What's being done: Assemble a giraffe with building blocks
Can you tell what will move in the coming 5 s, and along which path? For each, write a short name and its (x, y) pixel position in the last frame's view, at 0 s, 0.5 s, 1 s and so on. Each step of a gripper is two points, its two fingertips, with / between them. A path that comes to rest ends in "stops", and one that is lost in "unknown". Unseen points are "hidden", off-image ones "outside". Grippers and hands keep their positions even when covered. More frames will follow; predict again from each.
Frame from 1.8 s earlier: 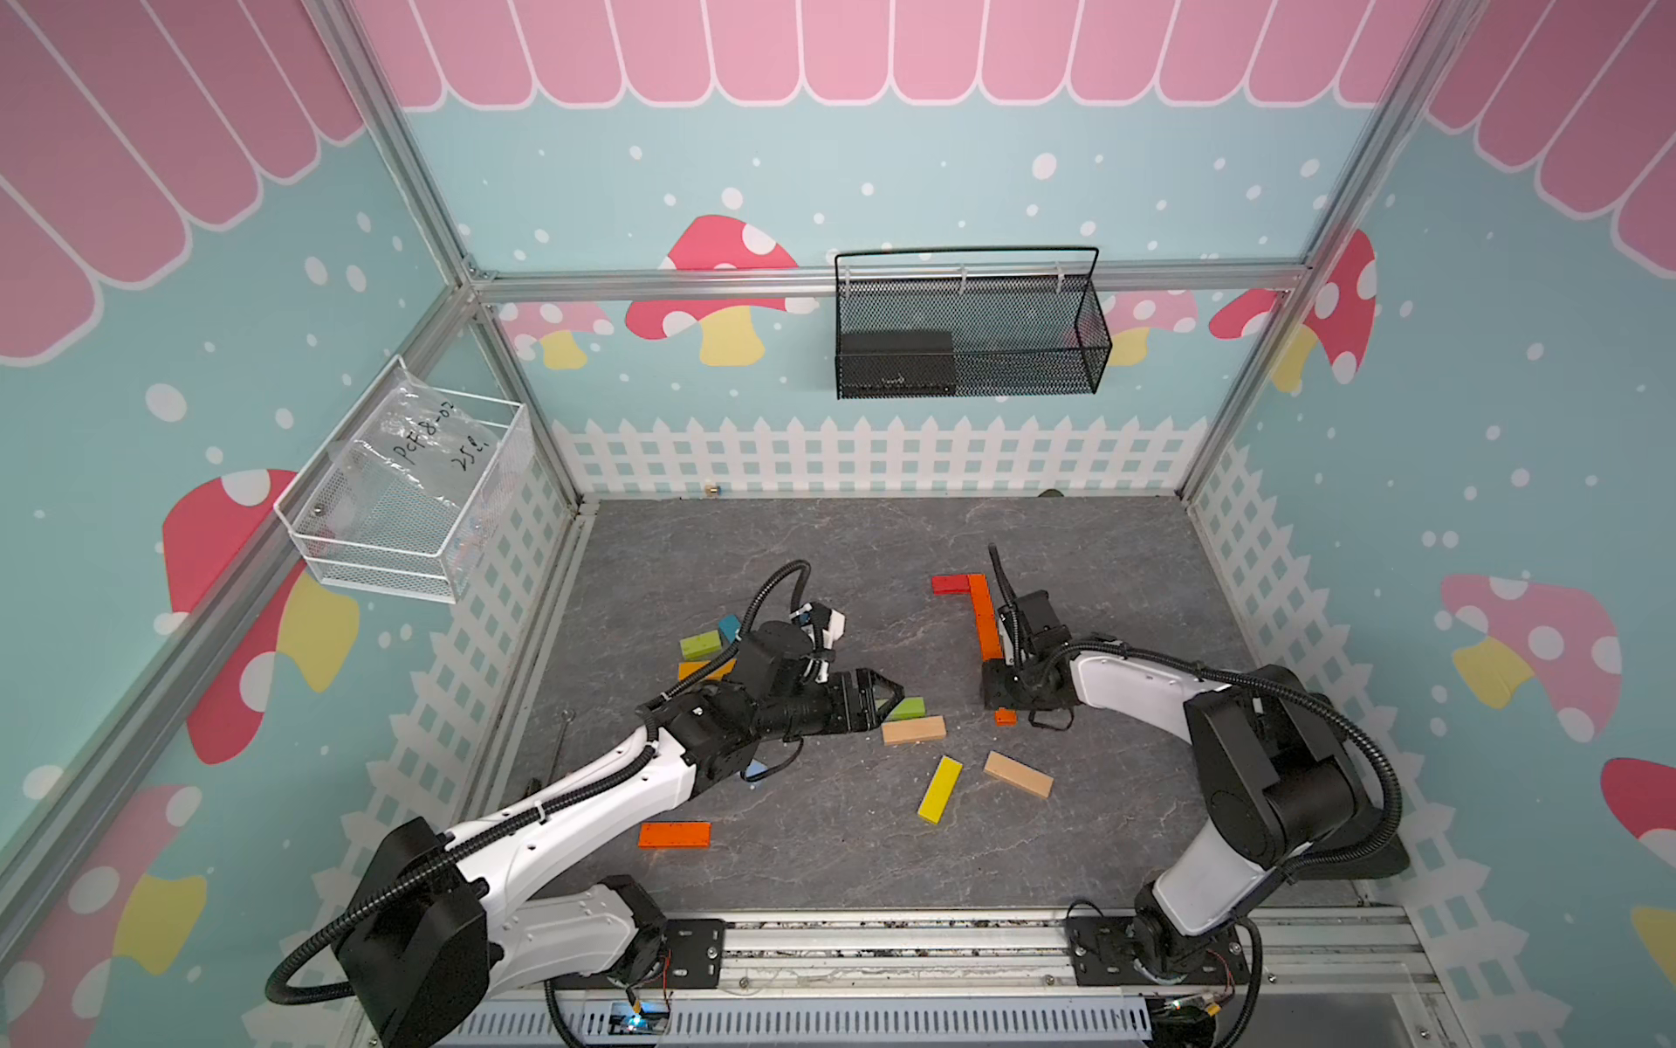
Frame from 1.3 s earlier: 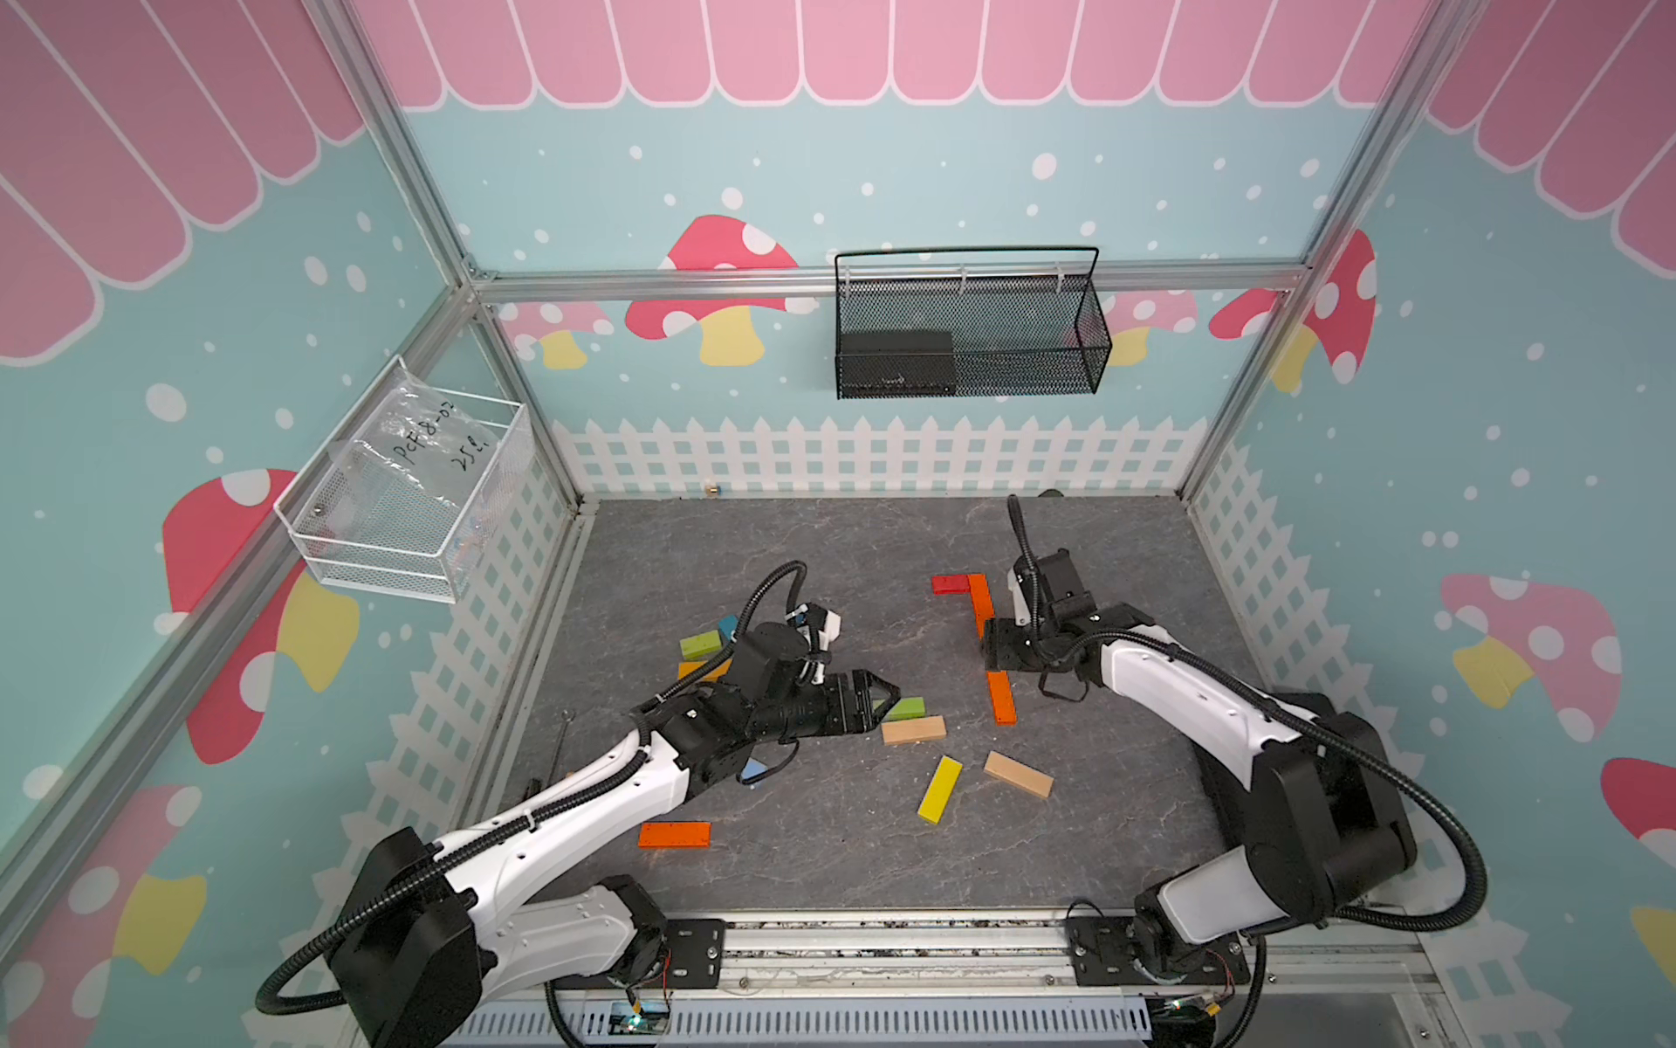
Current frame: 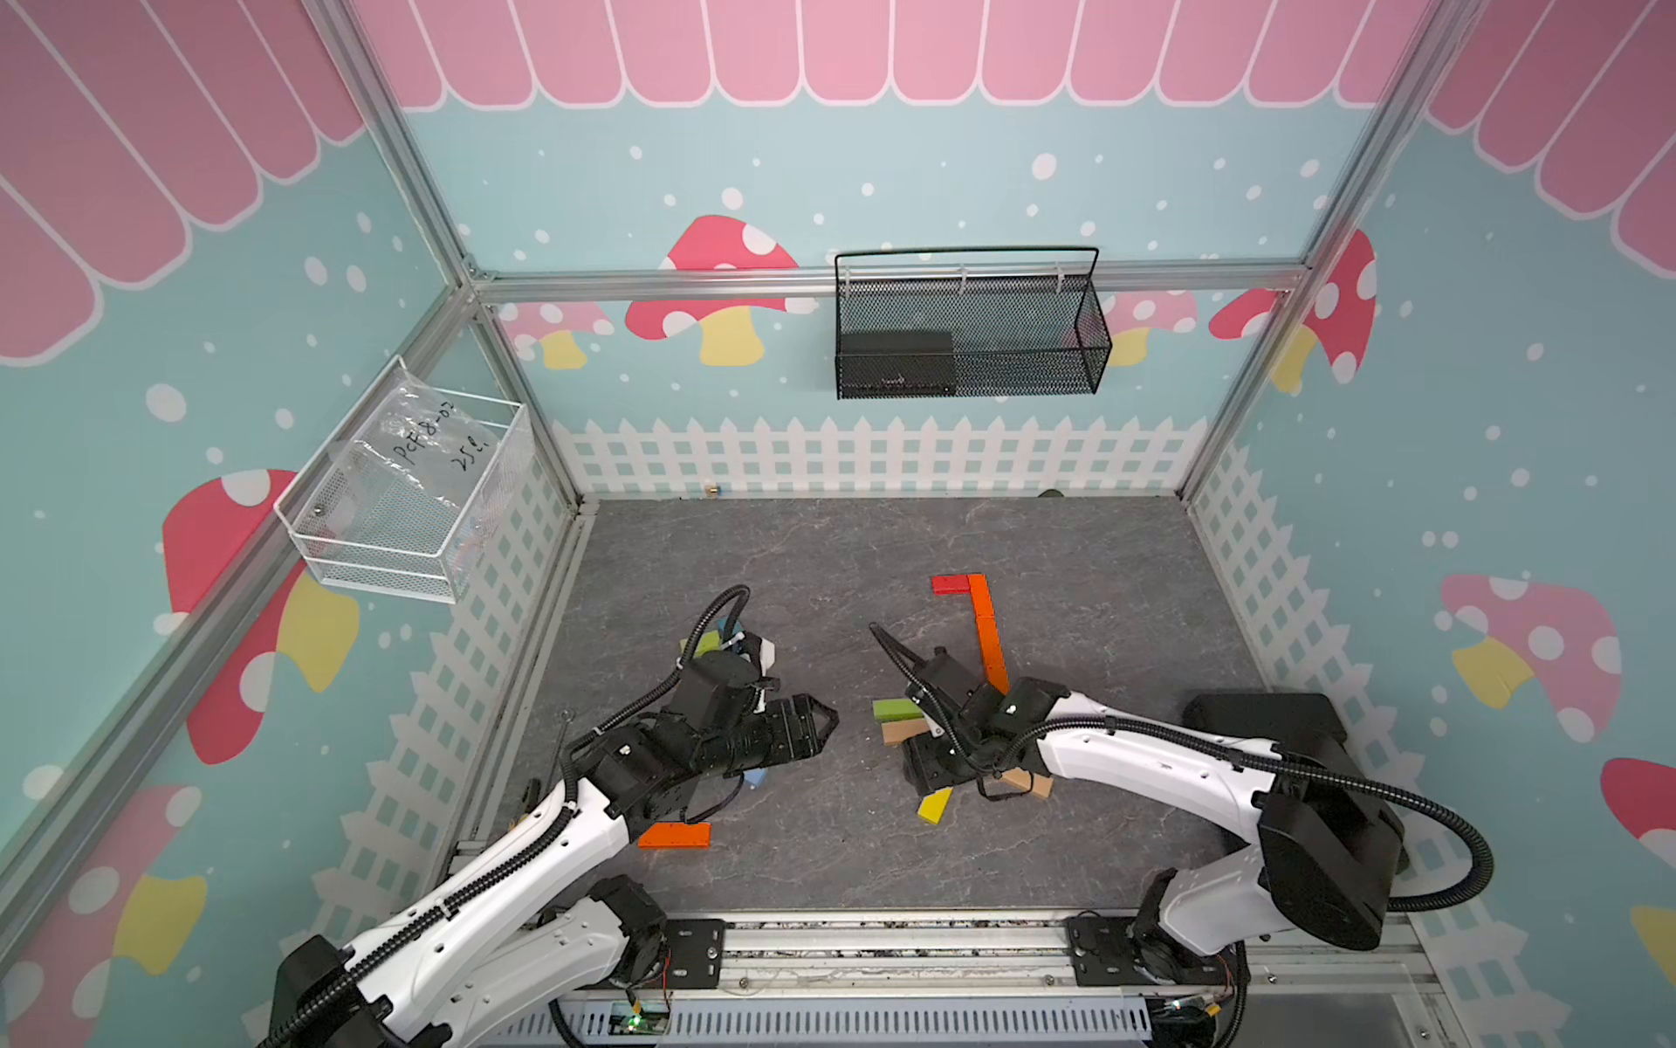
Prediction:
robot's left gripper: (790, 730)/(836, 719) (782, 732)/(828, 720) (775, 733)/(820, 719) (773, 732)/(818, 718) (775, 734)/(820, 720) (819, 749)/(863, 742) (861, 743)/(905, 739) (866, 743)/(910, 740) (862, 744)/(907, 742) (861, 745)/(906, 743) (869, 730)/(915, 730)
robot's right gripper: (908, 772)/(948, 761) (873, 754)/(938, 741) (885, 734)/(949, 723) (884, 739)/(947, 729) (886, 736)/(944, 727) (925, 697)/(987, 695) (1040, 698)/(1105, 708) (1045, 705)/(1106, 714) (1041, 714)/(1100, 723) (1039, 713)/(1105, 721) (1047, 645)/(1112, 669)

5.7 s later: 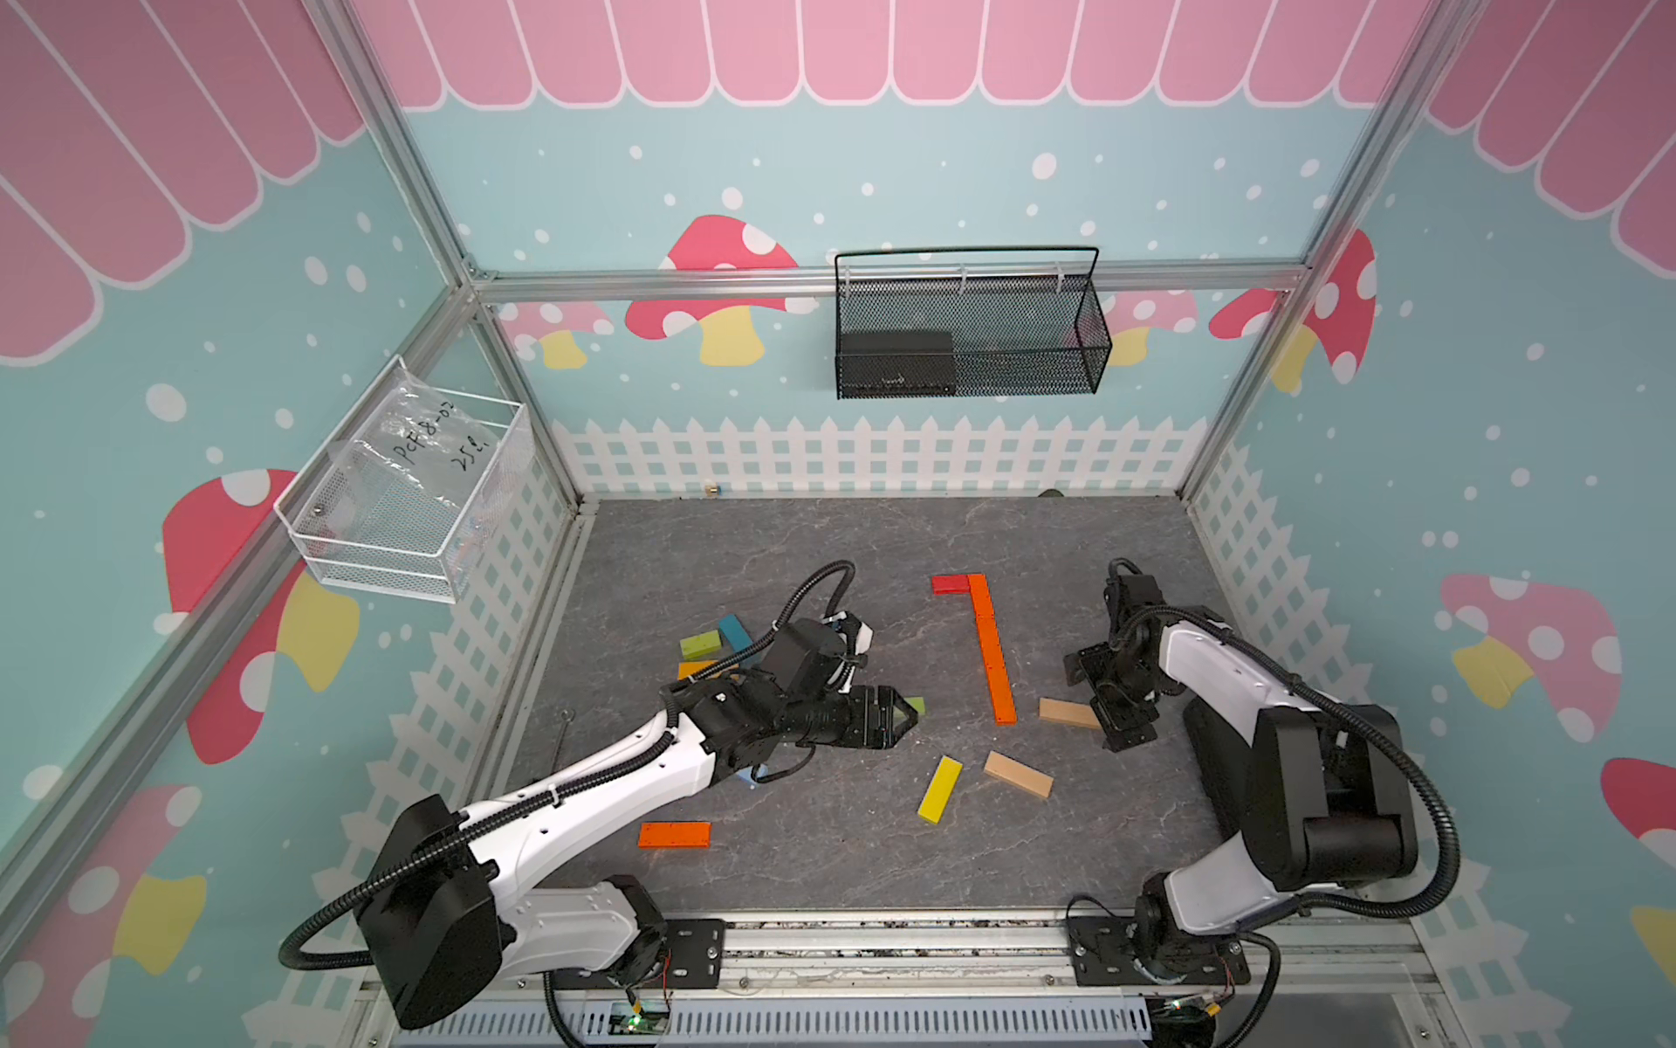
robot's right gripper: (1074, 687)/(1105, 746) (1065, 689)/(1085, 742) (1064, 696)/(1073, 723) (1061, 697)/(1068, 718) (1043, 692)/(1049, 713) (1043, 693)/(1049, 714) (1040, 696)/(1046, 717) (1040, 700)/(1045, 722) (1037, 695)/(1045, 727) (1049, 701)/(1066, 746) (1062, 697)/(1095, 733)

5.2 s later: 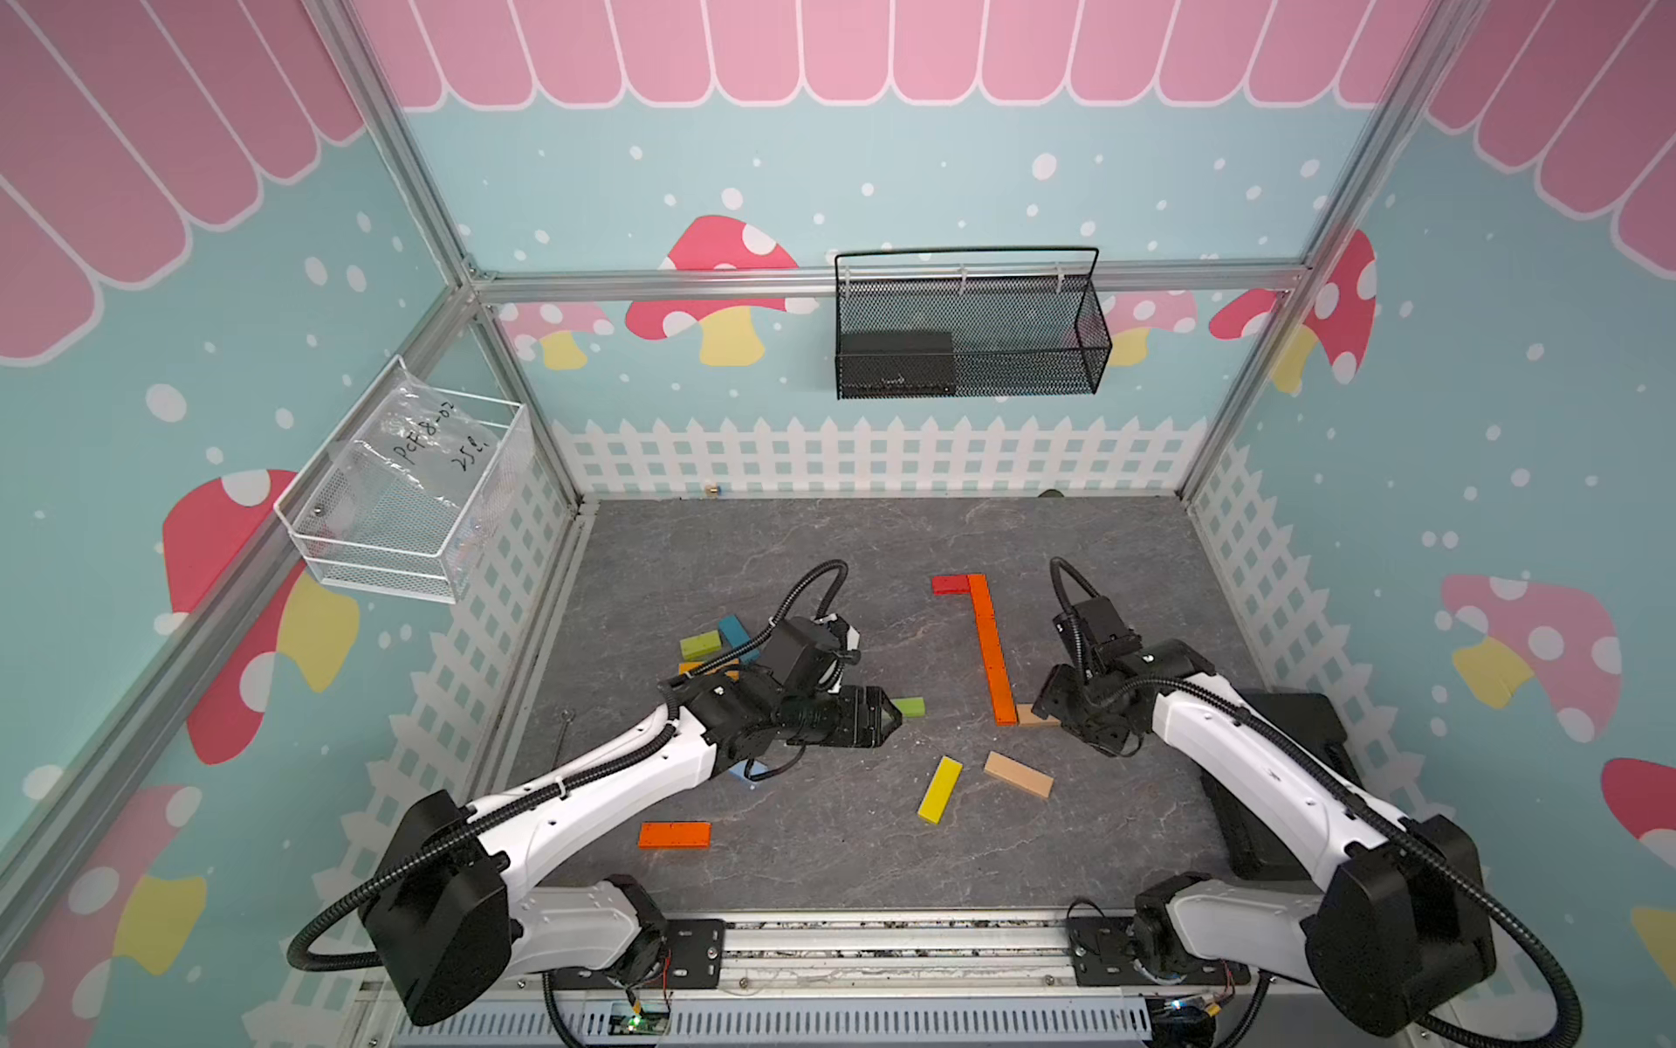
tan wooden block: (1019, 773) (1019, 773) (1019, 773) (1014, 783) (1003, 775) (985, 741) (966, 708) (959, 694) (960, 694) (961, 694) (1007, 694)
robot's right gripper: (1044, 707)/(1087, 732) (1002, 732)/(1041, 732) (974, 762)/(1029, 746) (972, 782)/(1024, 765) (994, 789)/(1015, 786) (996, 699)/(1006, 701) (998, 638)/(1014, 644) (940, 674)/(971, 675) (941, 686)/(976, 685) (952, 689)/(973, 688) (953, 653)/(971, 657)

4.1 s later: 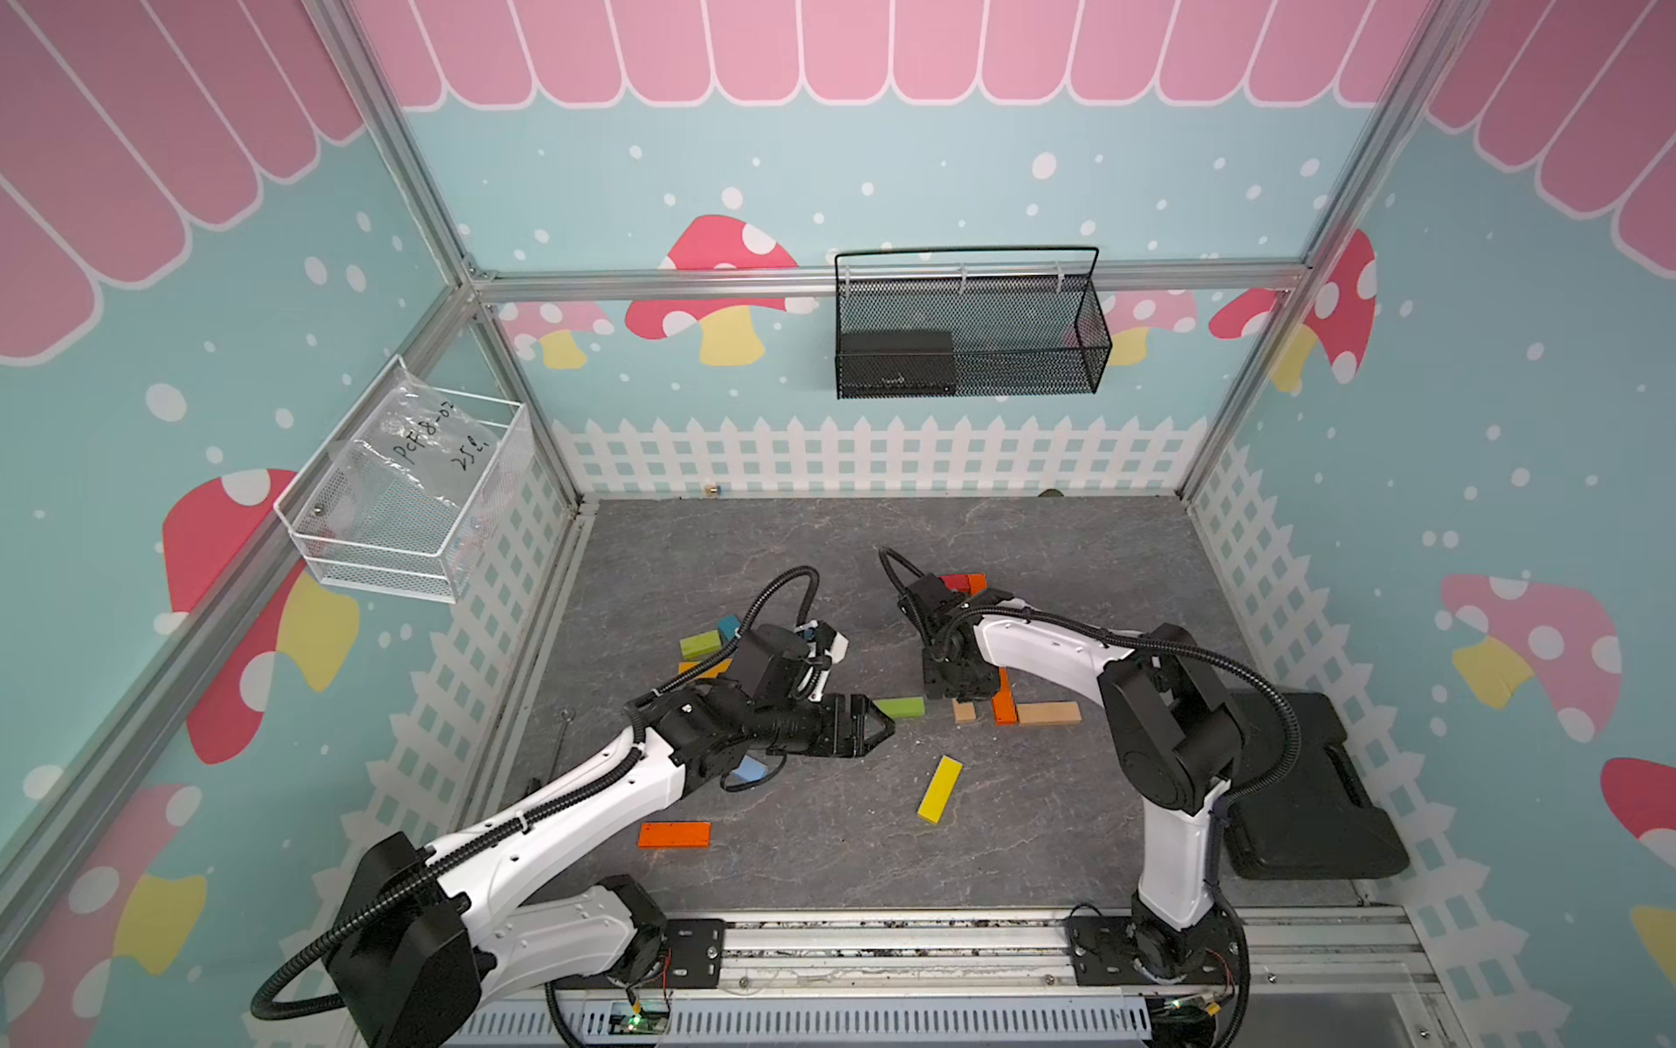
tan wooden block: (961, 694) (961, 694) (1020, 693) (1083, 692) (1120, 698) (1120, 711) (1119, 713) (1114, 711) stops
robot's right gripper: (942, 687)/(975, 686) (953, 688)/(970, 688) (973, 623)/(991, 630) (1114, 647)/(1126, 663) (1125, 699)/(1133, 715) (1125, 707)/(1131, 724) (1123, 707)/(1128, 724) (1118, 703)/(1123, 720) stops

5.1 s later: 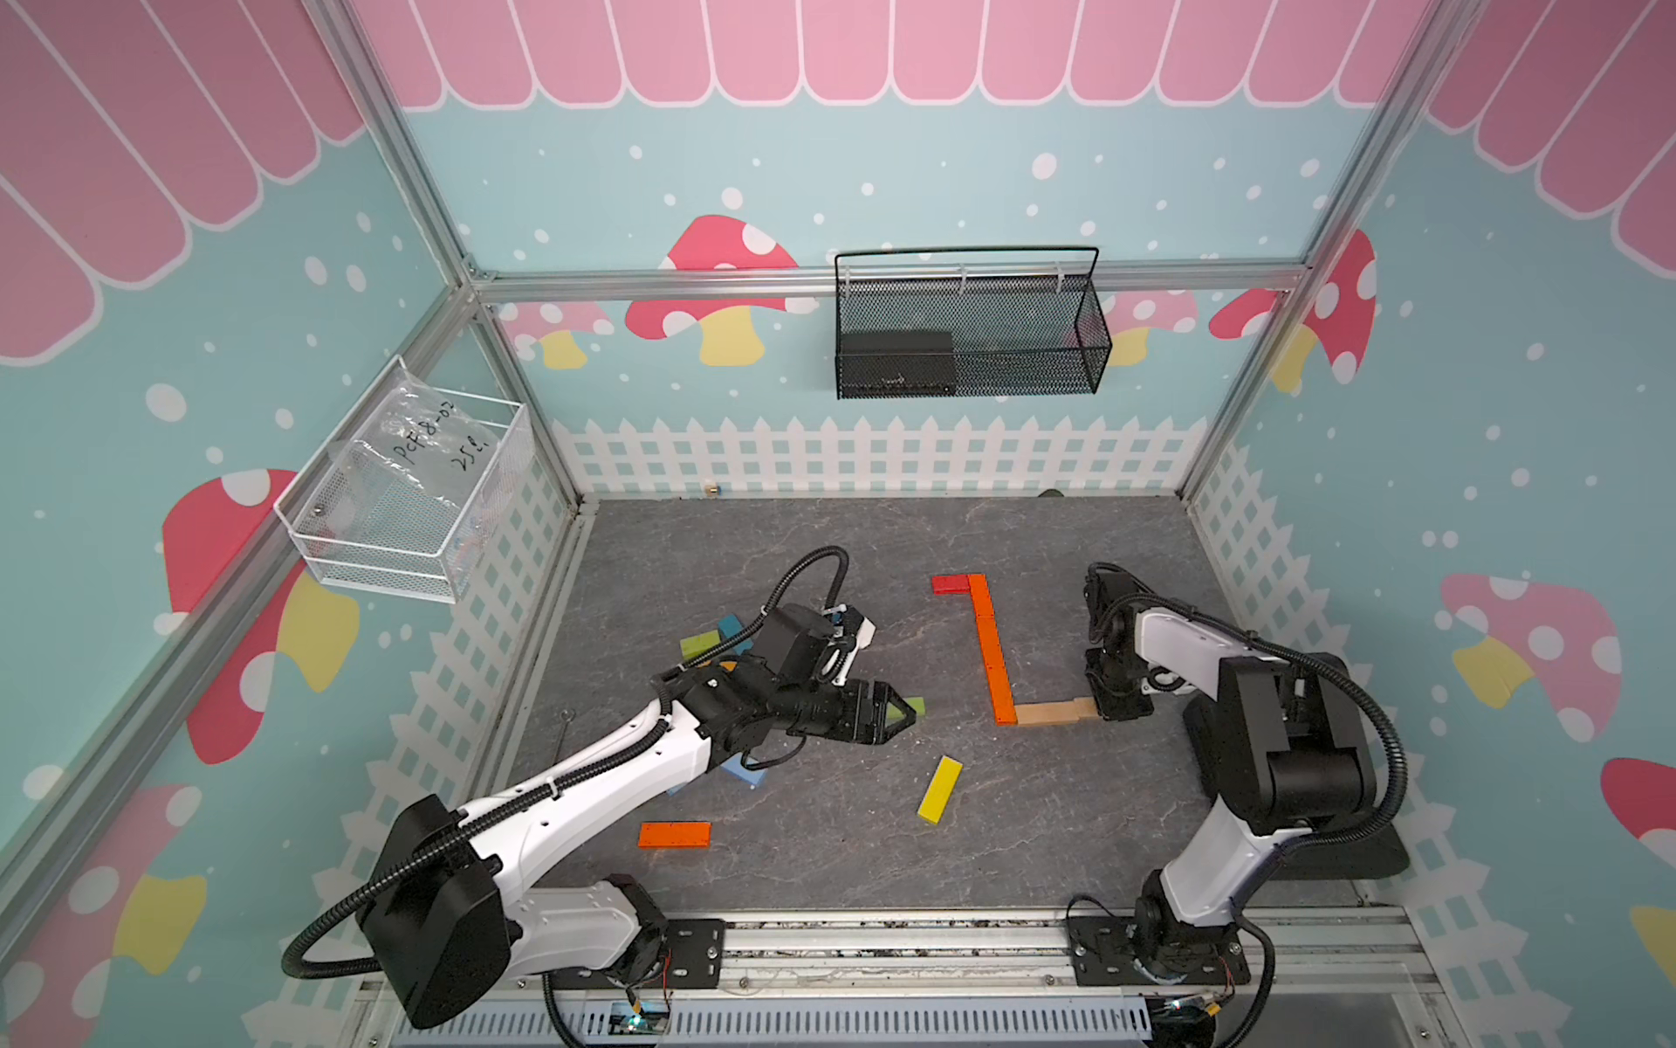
yellow block: (940, 789) (940, 789) (940, 789) (940, 789) (940, 789) (940, 789) (940, 789) (940, 789) (963, 801) (984, 785) (991, 773)
robot's left gripper: (870, 714)/(914, 719) (870, 713)/(914, 719) (869, 713)/(913, 718) (866, 710)/(910, 715) (866, 710)/(910, 715) (864, 711)/(909, 715) (886, 747)/(933, 759) (916, 786)/(960, 800) (956, 795)/(968, 800) (983, 778)/(997, 784) (990, 764)/(1004, 770)
robot's right gripper: (1107, 700)/(1112, 717) (1107, 700)/(1112, 717) (1107, 699)/(1112, 717) (1099, 695)/(1107, 723) (1100, 695)/(1110, 728) (1118, 649)/(1133, 685) (1125, 592)/(1155, 614) (1130, 584)/(1167, 599) (1137, 582)/(1178, 597) stops

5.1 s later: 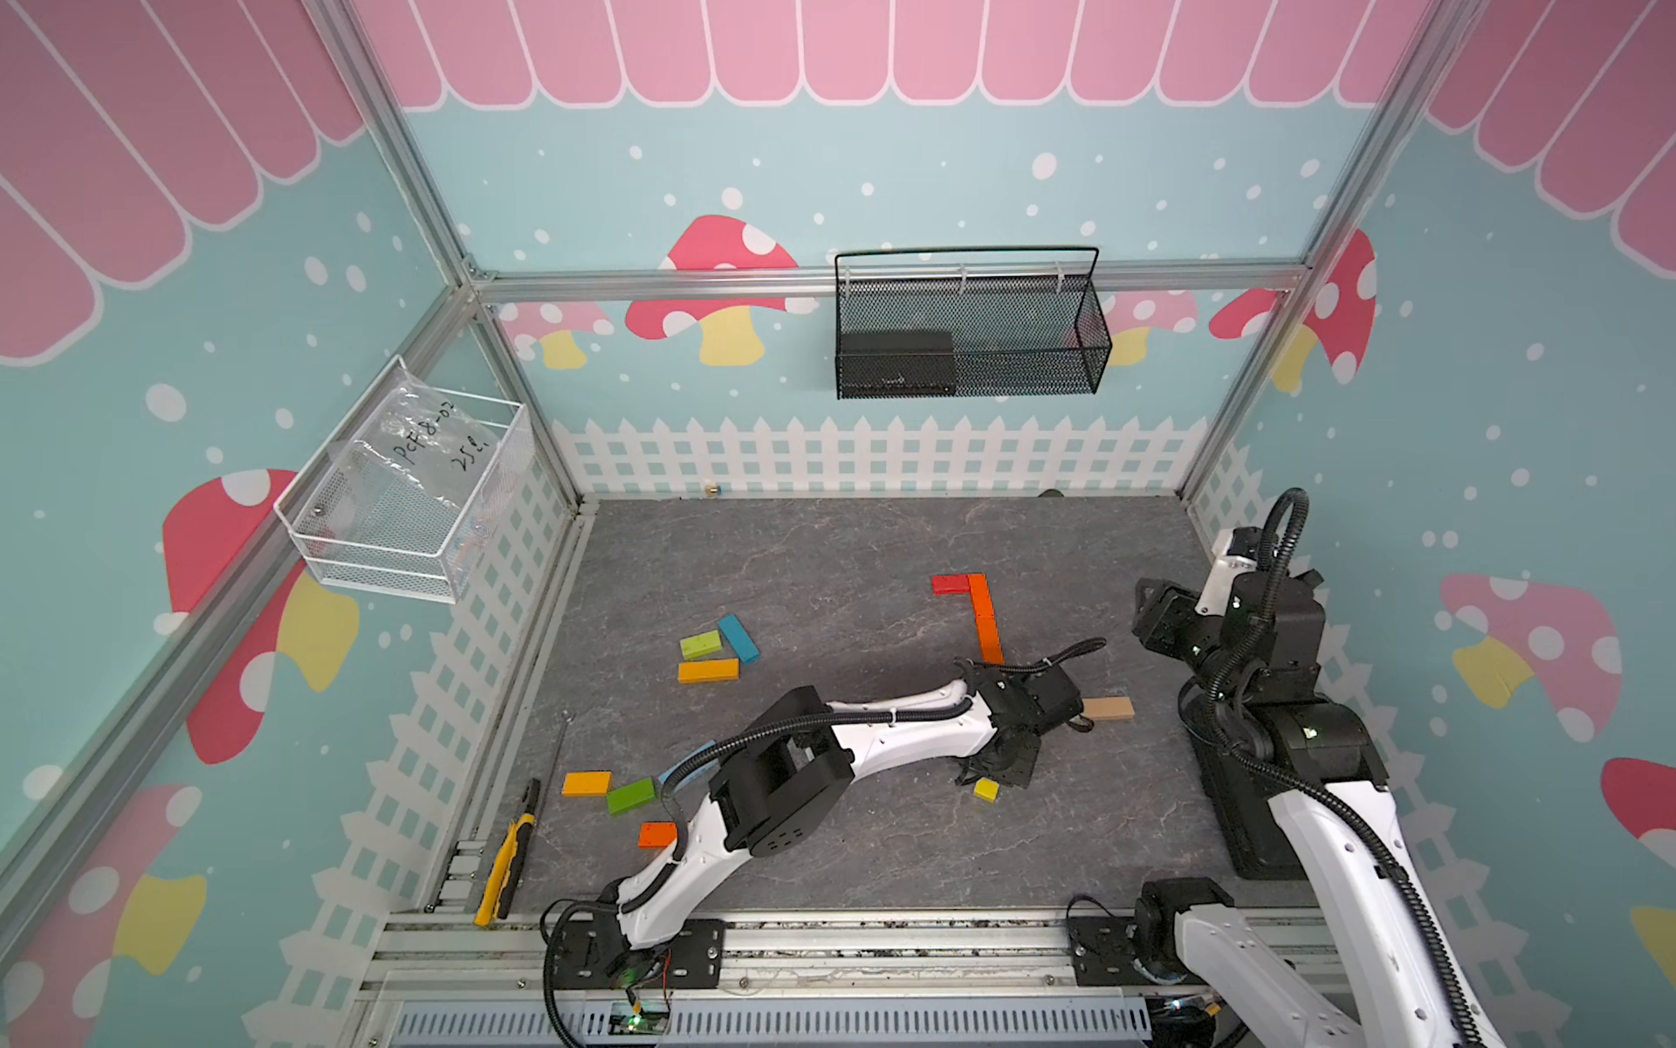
robot's left gripper: (989, 762)/(1003, 767) (991, 755)/(1005, 760) (993, 752)/(1007, 757) (993, 750)/(1007, 755) (993, 750)/(1007, 754) (989, 746)/(1011, 753) (982, 744)/(1025, 761) (968, 705)/(1031, 726) (817, 664)/(878, 667) (763, 669)/(824, 664) (742, 668)/(803, 662)
robot's right gripper: (1142, 581)/(1186, 597) (1142, 581)/(1186, 597) (1142, 581)/(1187, 597) (1143, 581)/(1188, 597) (1140, 579)/(1185, 595) (1140, 579)/(1185, 594) (1140, 579)/(1185, 594) (1135, 570)/(1186, 591) (1042, 590)/(1083, 614) (941, 662)/(979, 697) (914, 670)/(944, 710)

